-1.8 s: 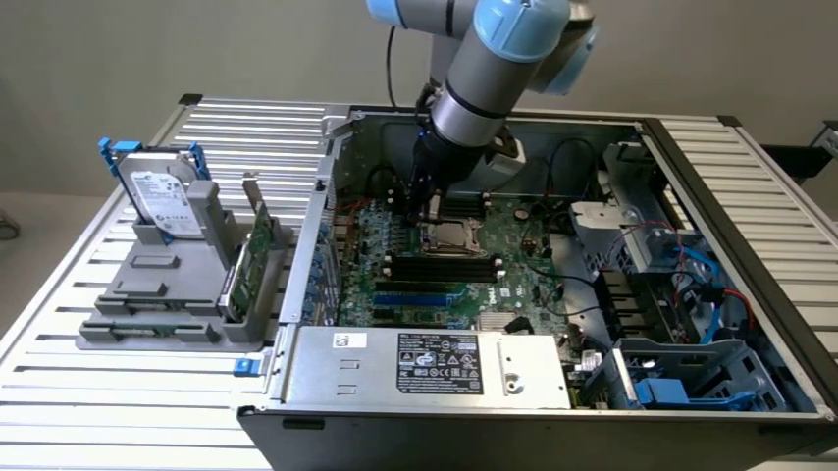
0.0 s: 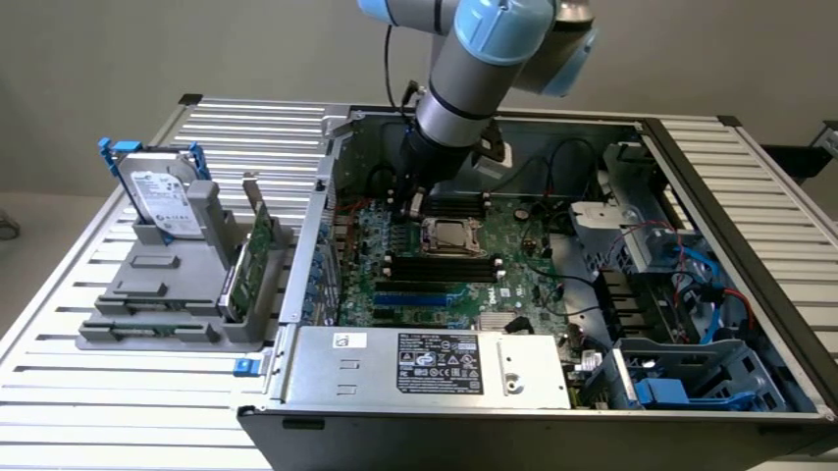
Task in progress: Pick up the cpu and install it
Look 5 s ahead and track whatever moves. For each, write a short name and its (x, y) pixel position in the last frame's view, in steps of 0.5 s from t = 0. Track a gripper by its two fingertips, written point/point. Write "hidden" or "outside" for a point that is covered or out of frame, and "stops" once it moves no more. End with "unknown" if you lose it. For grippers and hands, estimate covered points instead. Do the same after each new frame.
gripper: (398, 219)/(398, 219) (398, 218)/(398, 218) (396, 216)/(396, 216) (393, 212)/(393, 212) (391, 207)/(391, 206) (392, 202)/(392, 202) (394, 199)/(394, 199) (395, 196)/(395, 196) (394, 195)/(394, 194) stops

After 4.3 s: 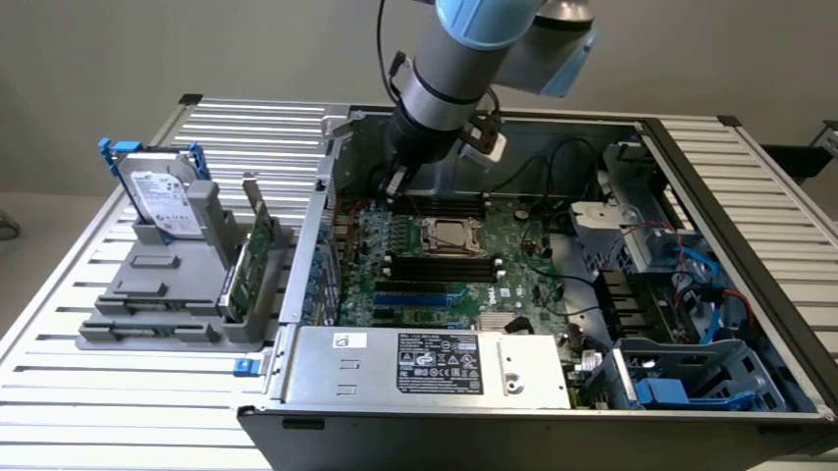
gripper: (392, 194)/(392, 194) (389, 193)/(389, 192) (390, 191)/(390, 191) (393, 189)/(393, 189) (395, 188)/(396, 188) (398, 187)/(399, 187) (402, 186)/(402, 185) (404, 185)/(405, 184) (407, 184)/(408, 183) stops

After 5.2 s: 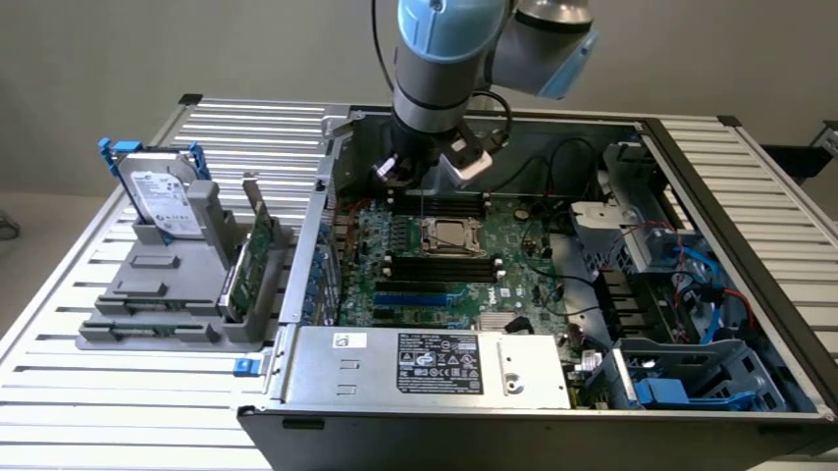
gripper: (412, 182)/(413, 182) (413, 181)/(414, 181) (415, 181)/(416, 181) (417, 182)/(418, 182) (419, 182)/(420, 182) (421, 184)/(422, 184) (422, 189)/(422, 189) (422, 193)/(422, 193) (422, 197)/(422, 197) stops

